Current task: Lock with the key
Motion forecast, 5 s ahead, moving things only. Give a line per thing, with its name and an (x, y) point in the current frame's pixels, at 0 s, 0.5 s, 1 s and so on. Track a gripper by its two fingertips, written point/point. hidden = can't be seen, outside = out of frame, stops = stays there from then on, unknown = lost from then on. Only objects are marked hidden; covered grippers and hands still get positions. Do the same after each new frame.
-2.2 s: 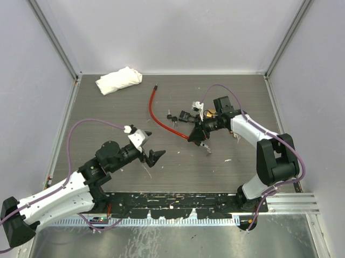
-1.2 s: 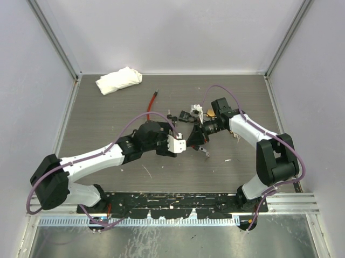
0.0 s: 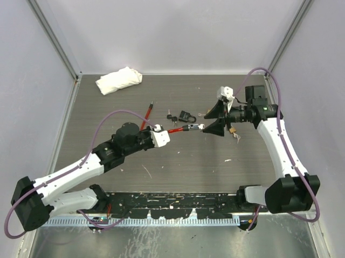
red cable lock: (161, 128) (163, 127) (165, 125) (167, 123) (173, 121) (180, 120) (185, 121) (188, 118) (193, 109) (197, 110) (197, 123)
silver keys on ring: (203, 127) (194, 115) (185, 104) (176, 92) (180, 88) (187, 86) (193, 89) (187, 87) (185, 76) (189, 80) (189, 105)
robot's left gripper: (160, 132)/(161, 135) (156, 138)/(158, 140) (161, 133)/(162, 135) (172, 136)/(173, 137) (181, 132)/(182, 133) (188, 131)/(190, 133) (192, 131)/(194, 132) (176, 134)/(184, 139) (162, 145)/(171, 151) (162, 146)/(171, 152) (154, 143)/(165, 153)
robot's right gripper: (203, 130)/(204, 118) (205, 134)/(206, 111) (203, 148)/(203, 128) (200, 140)/(203, 122) (192, 131)/(196, 115) (180, 123)/(184, 112) (178, 117)/(179, 115) (182, 114)/(183, 112) (186, 101)/(187, 98) (191, 96)/(192, 93) (191, 130)/(191, 127)

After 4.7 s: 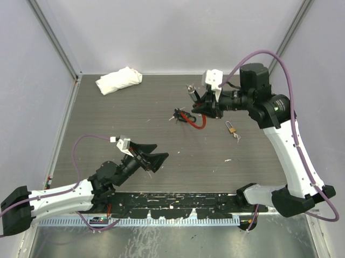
red cable lock: (198, 113) (196, 133) (198, 134) (199, 134) (200, 134) (200, 134) stops
silver keys on ring: (190, 88) (188, 122) (189, 130) stops
robot's left gripper: (157, 145)/(167, 152) (156, 144)/(167, 157) (155, 140)/(167, 153) (154, 141)/(166, 152) (152, 136)/(162, 141) (153, 137)/(162, 142) (154, 138)/(163, 143) (155, 138)/(163, 142) (157, 139)/(164, 142) (160, 142)/(165, 142) (166, 140)/(172, 137)
robot's right gripper: (192, 109)/(193, 106) (192, 140)/(192, 138) (196, 144)/(196, 141) (197, 144)/(197, 141) (198, 144)/(198, 141) stops

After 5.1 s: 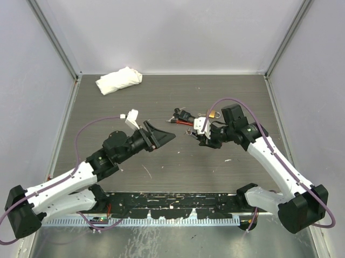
silver keys on ring: (188, 132) (188, 132) (189, 134) (189, 135) (189, 137) (189, 138) (188, 138) stops
robot's left gripper: (168, 138)/(175, 134) (176, 137)/(183, 133) (181, 134)/(187, 129) (185, 134)/(188, 131) (186, 134)/(188, 133) (185, 134)/(186, 134) (186, 136)/(190, 142) (174, 128)/(183, 141) (179, 126)/(185, 134) (185, 134)/(186, 136) (185, 137)/(185, 138)
robot's right gripper: (200, 143)/(200, 141) (200, 144)/(200, 141) (200, 146)/(200, 143) (200, 147)/(200, 144) (200, 147)/(200, 144) (200, 147)/(200, 144) (199, 149)/(199, 147) stops

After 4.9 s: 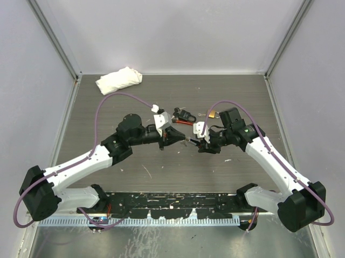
robot's left gripper: (185, 137)/(185, 138) (184, 139)/(184, 140) (183, 135)/(183, 143) (169, 128)/(174, 145) (157, 130)/(166, 142) (162, 137)/(169, 143) (163, 138)/(169, 142) (164, 139)/(169, 140) (165, 139)/(169, 137) (167, 136)/(171, 131) (178, 140)/(183, 133)

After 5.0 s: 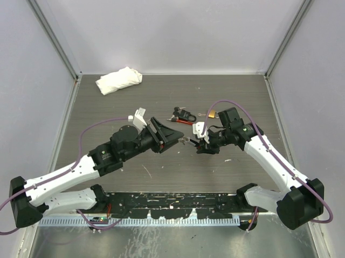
robot's left gripper: (178, 140)/(182, 133) (178, 141)/(183, 134) (179, 139)/(184, 133) (181, 138)/(185, 133) (183, 137)/(185, 135) (184, 135)/(184, 135) (179, 130)/(186, 133) (173, 131)/(181, 137) (169, 138)/(178, 144) (173, 139)/(181, 141) (180, 136)/(186, 138)

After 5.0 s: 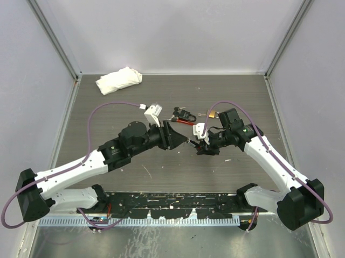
red cable lock: (202, 137) (202, 137) (202, 137) (202, 137) (202, 137) (202, 137) (202, 137) (202, 137) (201, 137) (194, 130) (184, 118)
silver keys on ring: (187, 140) (187, 140) (186, 141) (186, 141) (186, 140) (186, 140) (187, 140) (186, 141) (184, 139) (181, 122) (178, 94)
robot's left gripper: (180, 136)/(186, 138) (185, 137)/(186, 138) (184, 141)/(186, 144) (183, 139)/(184, 145) (179, 137)/(184, 148) (182, 134)/(186, 142) (183, 133)/(186, 139) (178, 132)/(183, 140) (169, 147)/(175, 152) (167, 145)/(173, 154) (171, 123)/(181, 137)
robot's right gripper: (197, 152)/(197, 150) (197, 153)/(197, 150) (197, 153)/(197, 150) (197, 153)/(197, 151) (197, 153)/(197, 151) (197, 153)/(197, 151) (197, 153)/(197, 151) (197, 153)/(197, 151) (197, 153)/(197, 151) (189, 145)/(189, 143) (176, 109)/(176, 107)

